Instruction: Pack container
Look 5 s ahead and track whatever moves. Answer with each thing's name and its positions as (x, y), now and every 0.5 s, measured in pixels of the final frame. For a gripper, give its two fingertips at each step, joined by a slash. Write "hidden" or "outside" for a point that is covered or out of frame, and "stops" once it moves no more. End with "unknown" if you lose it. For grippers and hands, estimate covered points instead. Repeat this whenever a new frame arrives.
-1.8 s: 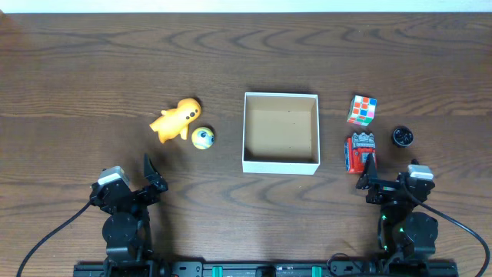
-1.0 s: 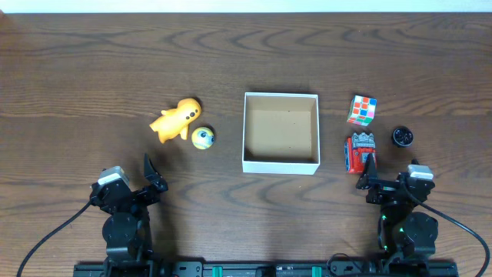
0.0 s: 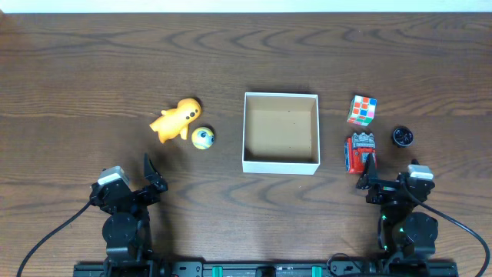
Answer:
robot's right gripper: (370, 154)/(412, 160) (370, 154)/(412, 160) (371, 154)/(412, 160) (371, 154)/(413, 160) (374, 153)/(415, 161) (383, 112)/(429, 122) (362, 125)/(404, 131) (358, 131)/(398, 127) (352, 142)/(390, 139) (344, 149)/(379, 151) (348, 149)/(380, 152)

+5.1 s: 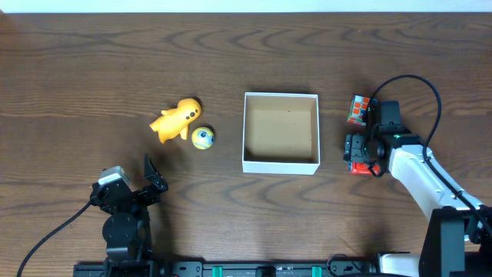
red toy truck: (363, 154) (364, 152) (361, 105) (316, 102) (295, 118) (298, 129) (298, 138) (297, 142) (297, 143) (294, 144) (289, 145)
robot's right gripper: (351, 149)/(378, 152) (353, 146)/(377, 148) (347, 92)/(373, 93) (298, 92)/(323, 90) (277, 111)/(303, 111) (286, 121)/(311, 122) (286, 131)/(311, 132) (284, 134)/(308, 134) (284, 139)/(308, 140) stops

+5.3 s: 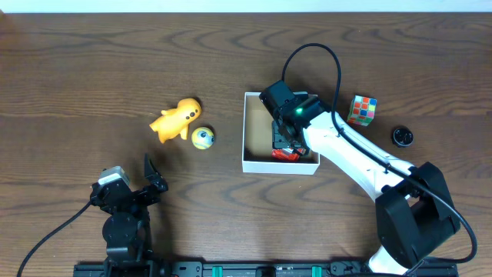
red toy truck: (289, 145) (290, 145) (293, 146) (294, 146) (294, 146) (294, 146) (294, 146) (295, 146) (299, 147) stops
robot's right gripper: (283, 138)/(308, 137) (283, 142)/(304, 141) (290, 149)/(311, 149) (284, 143)/(309, 142) (264, 131)/(287, 126) (257, 133)/(278, 124) (256, 139)/(277, 131) (261, 145)/(282, 136) (265, 151)/(287, 142) (259, 141)/(283, 131) (294, 89)/(324, 85)

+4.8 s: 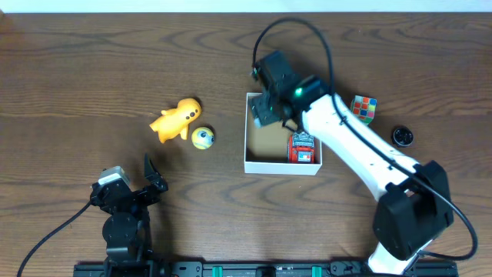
robot's right gripper: (260, 106)/(286, 98) (353, 77)/(385, 80) (380, 79)/(410, 88) (360, 95)/(389, 102) (350, 102)/(377, 108) (347, 105)/(370, 111) (345, 110)/(374, 118) (345, 105)/(372, 114) (343, 107)/(372, 116) (345, 115)/(369, 123) (348, 117)/(368, 123)

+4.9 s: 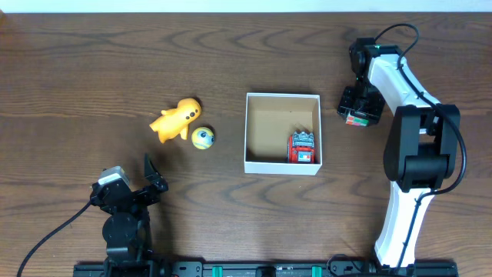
multicoloured puzzle cube: (358, 112) (360, 103) (356, 95) (355, 95) (355, 95) (355, 95) (355, 95) (355, 95) (354, 95) (353, 95) (351, 89)
robot's right gripper: (348, 118)/(367, 124) (348, 108)/(370, 114) (348, 75)/(374, 82) (341, 72)/(379, 87) (350, 72)/(380, 93) (347, 79)/(372, 103) (352, 81)/(373, 101) (353, 81)/(372, 99) (351, 82)/(369, 100) (351, 84)/(365, 98) (348, 79)/(364, 91)

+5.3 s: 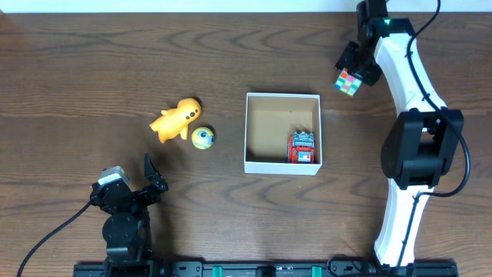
multicoloured puzzle cube: (350, 81) (330, 69) (311, 83) (305, 101) (298, 109) (300, 118) (296, 119) (291, 119) (289, 118) stops
robot's right gripper: (343, 68)/(361, 77) (314, 56)/(338, 56) (291, 74)/(313, 69) (290, 99)/(312, 92) (285, 102)/(307, 95) (285, 112)/(306, 104) (288, 115)/(308, 108) (289, 116)/(314, 108) (285, 114)/(304, 110) (267, 104)/(267, 104) (270, 119)/(270, 119)

